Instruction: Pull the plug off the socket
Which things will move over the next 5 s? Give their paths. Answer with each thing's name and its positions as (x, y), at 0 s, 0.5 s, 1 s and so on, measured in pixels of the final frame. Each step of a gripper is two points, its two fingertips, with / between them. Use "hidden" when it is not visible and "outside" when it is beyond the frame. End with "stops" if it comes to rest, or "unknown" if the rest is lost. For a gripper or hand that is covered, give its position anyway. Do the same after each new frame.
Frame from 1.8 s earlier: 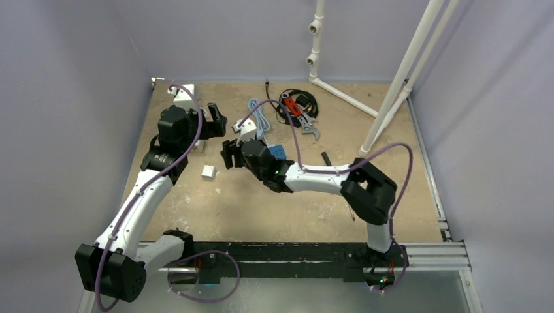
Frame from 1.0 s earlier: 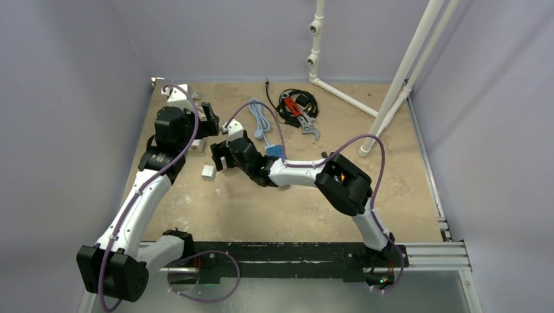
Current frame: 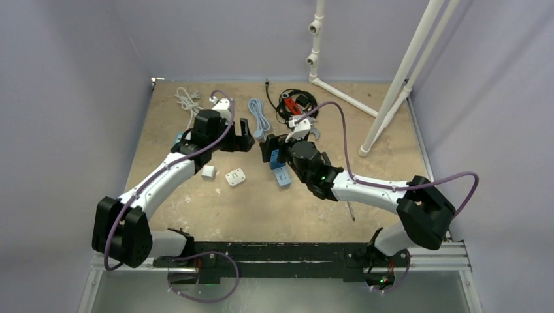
blue cube plug: (276, 156) (276, 156) (276, 156) (276, 156) (278, 158) (275, 160) (273, 161) (271, 161) (267, 161) (263, 164) (259, 165)
light blue power strip: (278, 167) (278, 167) (278, 167) (278, 167) (279, 169) (277, 172) (274, 174) (273, 174) (268, 173) (263, 174) (257, 173)
robot's left gripper: (231, 138)/(253, 140) (237, 142)/(258, 144) (237, 144)/(258, 146) (237, 144)/(258, 146) (237, 144)/(258, 146) (245, 144)/(264, 145) (251, 153)/(266, 149) (254, 156)/(267, 150) (260, 155)/(263, 153) (252, 155)/(256, 153) (249, 151)/(253, 149)
robot's right gripper: (262, 142)/(286, 136) (266, 150)/(289, 146) (261, 154)/(284, 149) (262, 154)/(280, 149) (264, 153)/(280, 150) (269, 151)/(283, 147) (263, 156)/(277, 151) (263, 156)/(278, 151) (259, 156)/(274, 153) (246, 162)/(267, 155) (246, 163)/(263, 154)

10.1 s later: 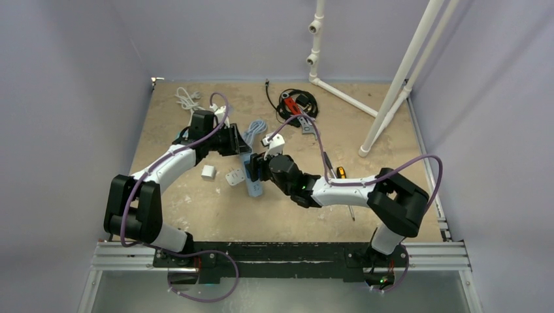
blue cube plug: (255, 167) (258, 162) (260, 161) (258, 166) (267, 152) (267, 149) (269, 146) (268, 148) (258, 153) (237, 155) (235, 157)
light blue power strip: (252, 174) (255, 170) (256, 167) (253, 171) (247, 174) (243, 167) (235, 144) (214, 141) (213, 145) stops
robot's left gripper: (245, 150)/(250, 149) (248, 146)/(253, 145) (250, 144)/(255, 145) (246, 149)/(251, 149) (245, 149)/(250, 149) (243, 147)/(249, 147) (229, 117)/(234, 116) (203, 121)/(216, 116) (186, 109)/(206, 103) (186, 112)/(209, 109) (181, 121)/(204, 118)
robot's right gripper: (247, 164)/(262, 158) (253, 158)/(266, 151) (256, 158)/(268, 151) (250, 165)/(264, 158) (260, 149)/(273, 144) (261, 145)/(274, 139) (264, 143)/(277, 137) (263, 144)/(276, 138) (252, 153)/(266, 147) (229, 149)/(243, 143) (222, 153)/(243, 144)

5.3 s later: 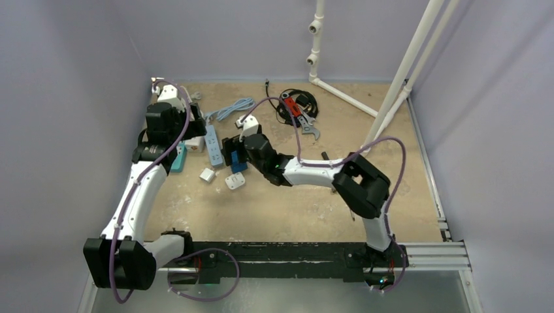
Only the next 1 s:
robot's left gripper: (179, 125)/(204, 121) (182, 140)/(206, 138) (182, 140)/(207, 139)
robot's right gripper: (223, 149)/(245, 139) (287, 113)/(310, 110) (340, 94)/(366, 99)

